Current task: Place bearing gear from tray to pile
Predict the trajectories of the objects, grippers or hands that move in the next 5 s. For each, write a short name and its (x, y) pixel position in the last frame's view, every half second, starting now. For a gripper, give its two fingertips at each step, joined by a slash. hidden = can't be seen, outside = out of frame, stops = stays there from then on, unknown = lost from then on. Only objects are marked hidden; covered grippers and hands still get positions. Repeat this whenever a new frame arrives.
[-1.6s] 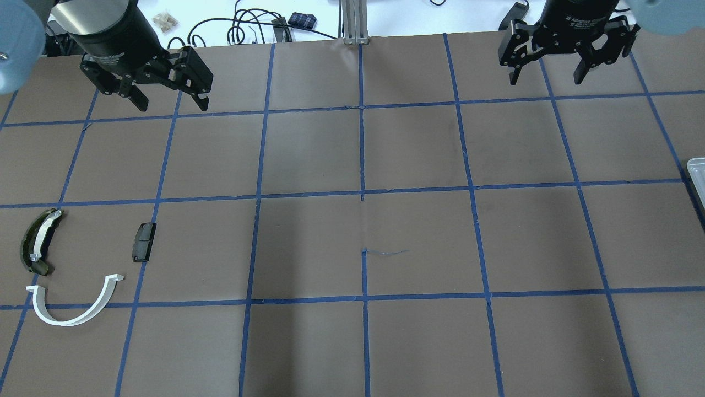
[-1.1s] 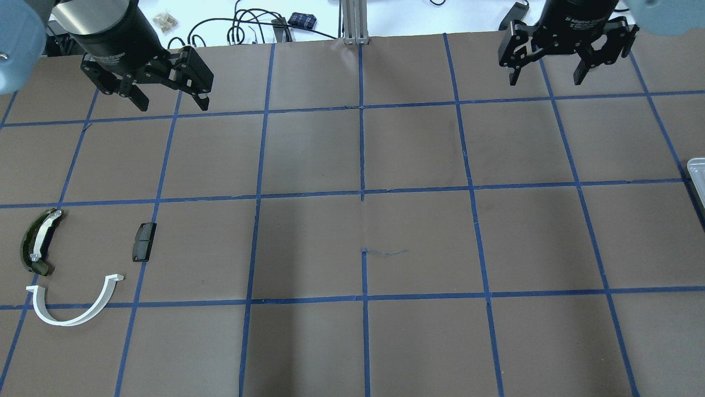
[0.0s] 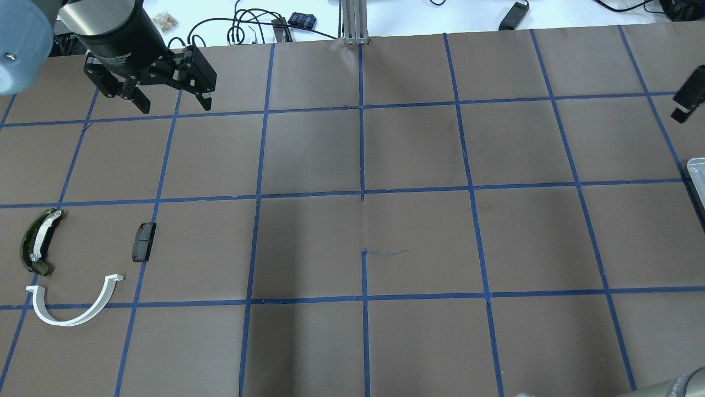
robot's left gripper: (151, 109)/(207, 106) (154, 111)/(210, 107) (154, 111)/(210, 108) (154, 111)/(210, 108) (154, 111)/(210, 108) (155, 112)/(211, 108) (155, 112)/(211, 108) (155, 111)/(211, 108) (153, 112)/(209, 108) (147, 123)/(203, 122) (144, 126)/(197, 124)
robot's right gripper: (682, 120)/outside outside outside outside outside outside outside outside (677, 145)/(679, 135) (548, 136)/(553, 128) (428, 161)/(435, 155)

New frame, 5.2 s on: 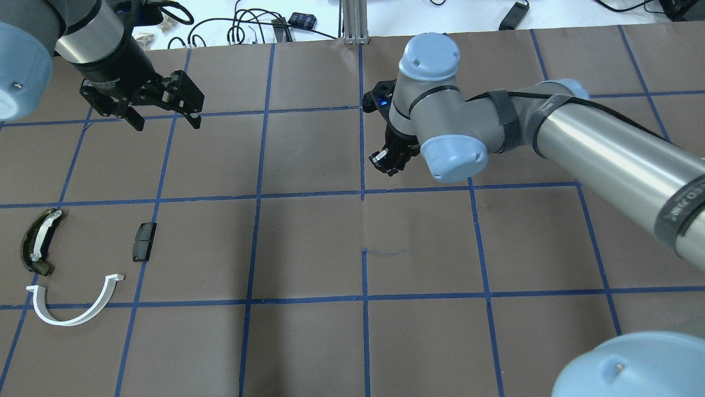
small black bearing gear: (391, 172) (349, 192) (349, 194) (349, 194) (349, 194) (349, 194) (335, 191) (274, 175) (214, 160) (170, 178) (132, 206)
robot's left gripper: (145, 127)/(197, 125) (155, 135)/(204, 133) (165, 145)/(212, 142) (235, 144)/(278, 138) (301, 165)/(340, 160) (327, 186)/(363, 181) (337, 192)/(358, 189) (338, 184)/(347, 183) (237, 156)/(247, 157) (100, 179)/(110, 182) (80, 219)/(89, 221)
robot's right gripper: (390, 173)/(398, 168) (347, 188)/(359, 184) (395, 155)/(432, 142) (545, 122)/(583, 103) outside outside outside outside outside outside outside

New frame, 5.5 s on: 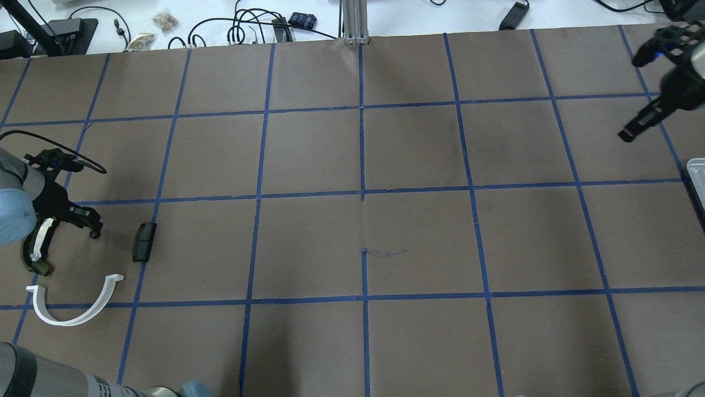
small black bearing gear: (625, 137) (510, 154) (396, 171) (337, 183) (327, 192) (322, 194) (322, 194) (319, 189) (317, 183) (287, 182) (157, 199)
robot's left gripper: (87, 225)/(98, 227) (87, 168)/(115, 178) (149, 133)/(176, 142) (207, 143)/(236, 146) (250, 158)/(280, 158) (287, 180)/(317, 178) (300, 190)/(329, 186) (312, 194)/(333, 192) (317, 186)/(327, 185) (249, 172)/(259, 172) (146, 195)/(155, 196)
robot's right gripper: (625, 137)/(632, 131) (453, 142)/(464, 140) (345, 170)/(355, 169) (347, 171)/(361, 168) (374, 140)/(416, 132) (454, 120)/(506, 113) (475, 126)/(534, 121) (474, 128)/(533, 125) stops

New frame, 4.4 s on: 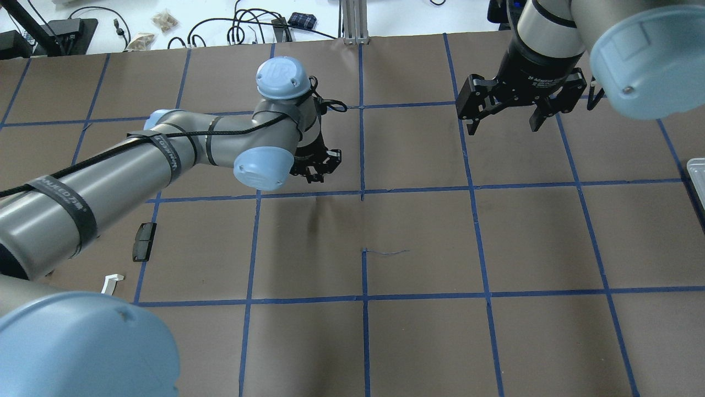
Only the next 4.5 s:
small black bearing gear: (315, 179) (185, 196) (127, 208) (112, 219) (104, 225) stops
robot's left gripper: (272, 172)/(282, 172) (165, 188)/(174, 190) (97, 221)/(106, 223) (94, 223)/(102, 225) (99, 222)/(109, 224) (103, 200)/(121, 205) (133, 148)/(158, 152) (206, 131)/(239, 132) (179, 140)/(226, 145) (154, 144)/(213, 148)

